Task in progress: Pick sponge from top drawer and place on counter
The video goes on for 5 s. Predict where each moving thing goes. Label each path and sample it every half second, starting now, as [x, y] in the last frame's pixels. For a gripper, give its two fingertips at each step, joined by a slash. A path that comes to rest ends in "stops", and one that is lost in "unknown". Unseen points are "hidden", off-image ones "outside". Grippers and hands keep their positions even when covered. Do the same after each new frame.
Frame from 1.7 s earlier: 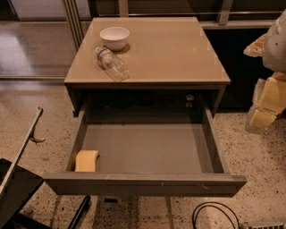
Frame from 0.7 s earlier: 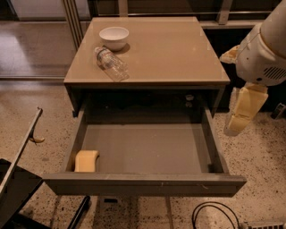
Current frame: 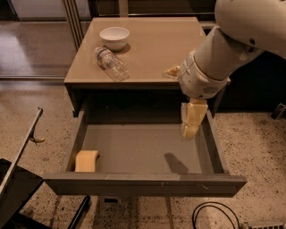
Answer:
robot gripper: [163, 74]/[187, 139] [146, 80]/[175, 142] [139, 82]/[170, 141] [134, 85]/[166, 139] [123, 93]/[155, 138] [113, 104]/[144, 146] [107, 112]/[135, 153] [103, 120]/[127, 159] [99, 126]/[121, 165] [94, 132]/[115, 170] [93, 138]/[109, 171]

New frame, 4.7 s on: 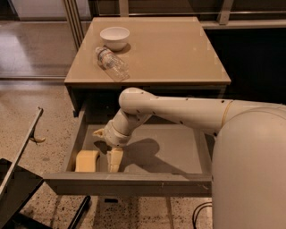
yellow sponge: [87, 162] [87, 162] [87, 162] [89, 160] [95, 155] [100, 151] [110, 140] [128, 121] [138, 109] [142, 103] [145, 91]
robot gripper: [93, 134]/[113, 172] [93, 140]/[108, 170] [94, 146]/[103, 168] [96, 149]/[101, 164] [103, 143]/[107, 156] [110, 138]/[112, 148] [121, 127]/[124, 136] [141, 109]/[142, 119] [151, 99]/[152, 108] [155, 93]/[156, 103] [159, 82]/[159, 92]

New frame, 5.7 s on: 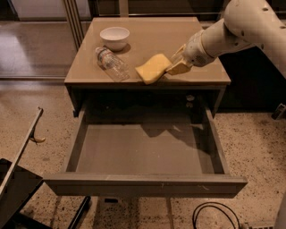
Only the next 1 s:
yellow sponge: [154, 69] [162, 62] [168, 61]
robot gripper: [170, 61]/[167, 71] [178, 56]/[175, 65] [183, 57]/[180, 64]

